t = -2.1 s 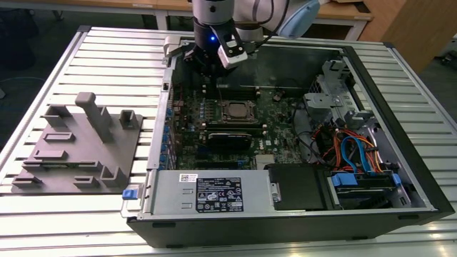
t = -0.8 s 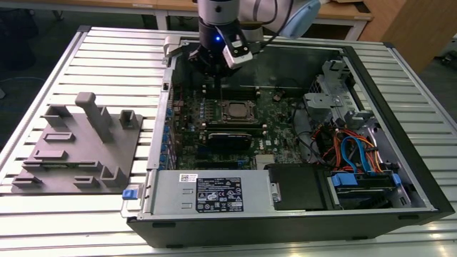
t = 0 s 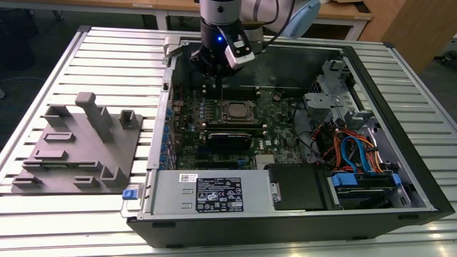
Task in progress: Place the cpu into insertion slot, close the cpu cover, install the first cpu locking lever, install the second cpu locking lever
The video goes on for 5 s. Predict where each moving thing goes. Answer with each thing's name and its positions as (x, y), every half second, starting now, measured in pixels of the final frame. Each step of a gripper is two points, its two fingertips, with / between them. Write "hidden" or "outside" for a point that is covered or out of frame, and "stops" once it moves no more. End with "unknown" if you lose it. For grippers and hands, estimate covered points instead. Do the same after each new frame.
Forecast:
metal cpu locking lever: (222, 90) (222, 90) (223, 90) (223, 90) (223, 90) (224, 90) (226, 90) (233, 93) stops

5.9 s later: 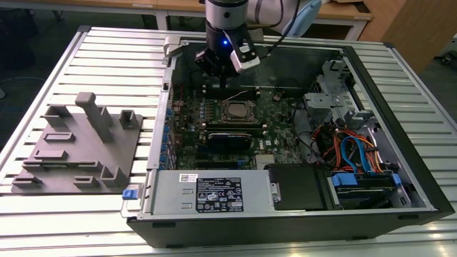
gripper: (223, 90)/(223, 90) (223, 90)/(223, 90) (223, 90)/(223, 90) (225, 90)/(225, 90) (227, 91)/(227, 91) (229, 92)/(229, 92) (230, 93)/(230, 93) (232, 94)/(231, 94) (233, 96)/(233, 96) stops

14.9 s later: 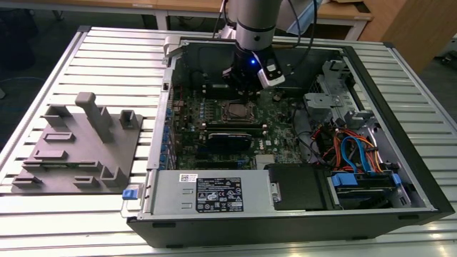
gripper: (244, 102)/(244, 102) (244, 103)/(244, 103) (244, 104)/(244, 104) (244, 105)/(244, 105) (244, 105)/(244, 105) (244, 105)/(244, 105) (244, 106)/(244, 106) (242, 107)/(242, 107) (236, 107)/(236, 107) (231, 107)/(231, 107) (230, 106)/(230, 106)

